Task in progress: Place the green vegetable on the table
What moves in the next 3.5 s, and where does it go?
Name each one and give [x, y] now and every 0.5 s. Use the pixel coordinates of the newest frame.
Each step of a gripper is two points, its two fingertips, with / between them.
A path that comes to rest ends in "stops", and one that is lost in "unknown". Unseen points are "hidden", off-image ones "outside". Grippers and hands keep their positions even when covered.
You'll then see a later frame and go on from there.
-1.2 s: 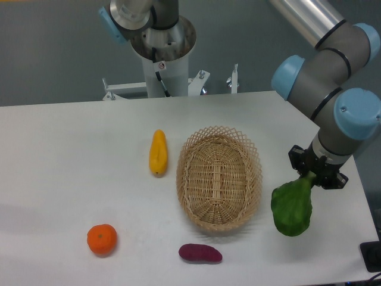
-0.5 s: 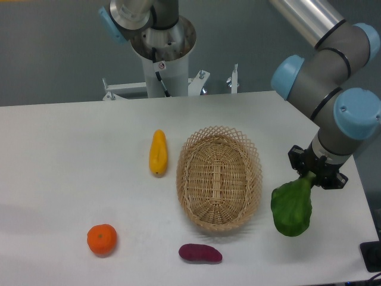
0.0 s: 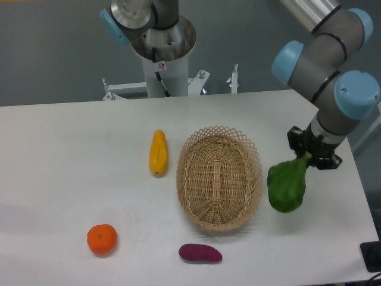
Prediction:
green leafy vegetable: [288, 184] [276, 159] [270, 151] stops
gripper: [307, 166]/[299, 159] [294, 145]/[287, 139] [289, 142]/[278, 132] [303, 143]/[280, 124] [329, 147]/[302, 128] [346, 159]/[315, 138] [345, 189]/[311, 167] [336, 196]/[304, 173]

